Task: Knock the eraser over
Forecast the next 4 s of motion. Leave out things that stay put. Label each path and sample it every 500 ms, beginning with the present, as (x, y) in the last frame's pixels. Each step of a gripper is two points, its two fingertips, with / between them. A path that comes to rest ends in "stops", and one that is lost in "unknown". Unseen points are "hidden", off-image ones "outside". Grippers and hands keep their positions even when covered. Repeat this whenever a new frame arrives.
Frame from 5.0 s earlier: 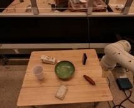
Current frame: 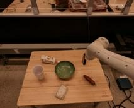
robot's right gripper: (86, 58)/(86, 54) (93, 56)/(93, 52) (91, 56)/(91, 52) (90, 57)/(90, 53) (88, 56)/(88, 53) (85, 56)/(86, 53) (91, 56)/(91, 52) (90, 57)/(91, 53) (87, 56)/(87, 53)

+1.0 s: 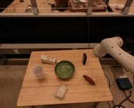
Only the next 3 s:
robot's right gripper: (91, 56)/(91, 52) (90, 57)/(90, 53) (88, 56)/(88, 53) (85, 56)/(86, 53) (91, 56)/(91, 52) (90, 57)/(91, 53) (87, 56)/(87, 53)

